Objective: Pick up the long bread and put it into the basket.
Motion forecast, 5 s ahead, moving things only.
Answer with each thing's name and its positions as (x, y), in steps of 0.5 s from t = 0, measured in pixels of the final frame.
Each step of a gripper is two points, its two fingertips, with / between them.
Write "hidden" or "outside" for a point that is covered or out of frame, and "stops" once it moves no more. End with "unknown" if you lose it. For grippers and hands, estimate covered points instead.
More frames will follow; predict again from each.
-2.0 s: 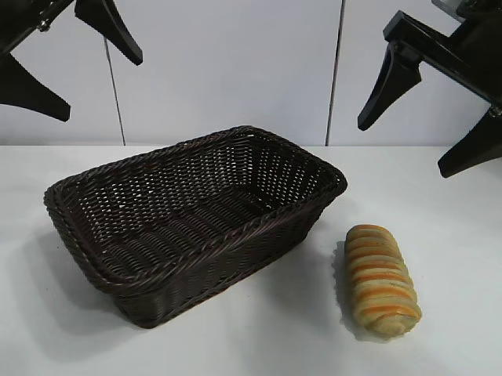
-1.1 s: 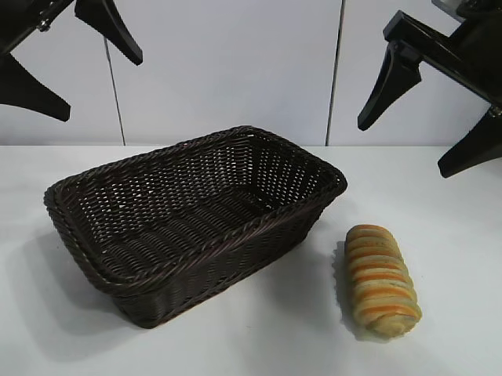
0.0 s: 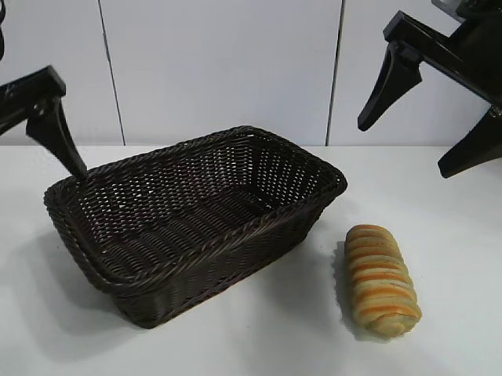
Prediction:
dark brown wicker basket: (195, 222) (195, 222) (195, 222) (200, 214) (205, 206) (210, 183) (216, 183) (222, 215) (223, 224) stops
left gripper: (84, 177)/(0, 223) (90, 214)/(0, 266) (111, 240)/(24, 297) (104, 233)/(50, 264) (98, 226)/(76, 232) (108, 188)/(87, 192) (118, 177)/(97, 179) (125, 206)/(106, 206) (148, 183)/(100, 196) (154, 141)/(81, 163) (133, 108)/(51, 129)

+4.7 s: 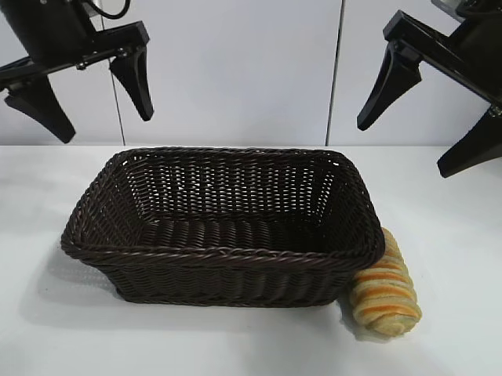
left gripper: (147, 120)/(68, 142) (121, 99)/(37, 119) (95, 79)/(6, 96) (120, 107)/(30, 144) (129, 114)/(40, 157) (129, 48)/(41, 71) (129, 0)/(41, 9) outside outside outside outside
right gripper: (361, 128)/(442, 175) (361, 128)/(442, 175) (361, 128)/(442, 175) (361, 129)/(442, 175) (362, 129)/(442, 175) (362, 131)/(443, 177) (363, 133)/(444, 178) (363, 135)/(445, 180) (364, 138)/(446, 182) (366, 140)/(447, 181) (369, 143)/(450, 180)

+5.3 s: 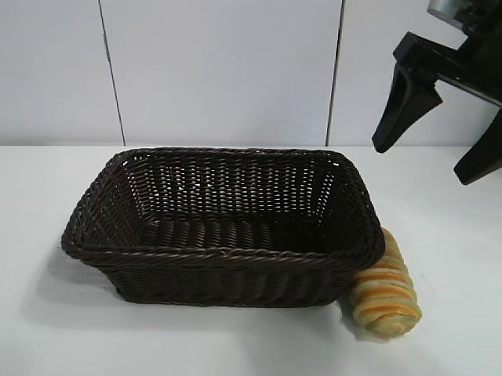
right gripper: (379, 151)/(462, 183) (417, 175)/(500, 186) (431, 183)/(500, 188) (453, 214)/(500, 220) (456, 220)/(500, 230) (442, 217)/(500, 235) (427, 234)/(500, 262) (407, 247)/(486, 285) (388, 247)/(461, 293) (379, 244)/(448, 291) (377, 250)/(438, 291)

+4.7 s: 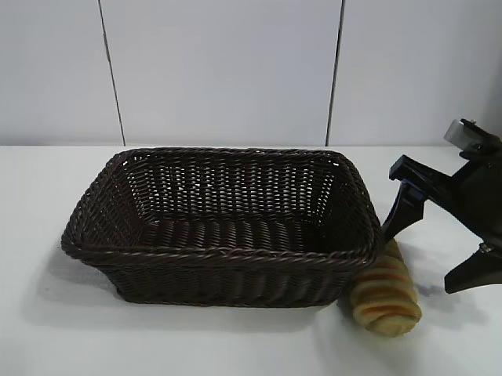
long striped bread: (381, 281) (381, 282) (380, 283) (387, 279) (385, 256) (356, 191) (327, 127) (260, 117) (233, 171) (235, 205) (237, 214)
right gripper: (379, 244)/(447, 291) (376, 256)/(431, 291) (374, 268)/(415, 291) (384, 269)/(416, 281) (385, 246)/(410, 250) (359, 182)/(380, 181) (333, 118)/(350, 111) (270, 112)/(282, 102) (244, 166)/(252, 155) (245, 199)/(252, 187) (234, 176)/(259, 165)

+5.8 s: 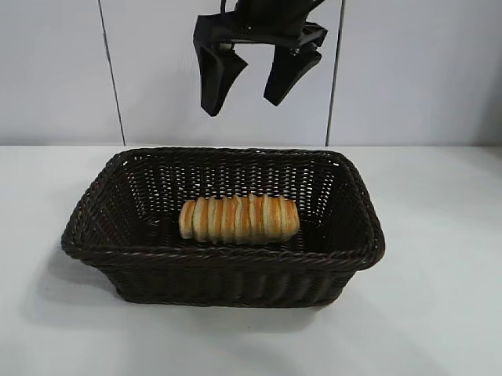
right gripper: (212, 115)/(275, 104) (273, 101)/(339, 93) (333, 88)/(403, 82) (382, 77)/(454, 74) outside outside outside outside outside outside outside

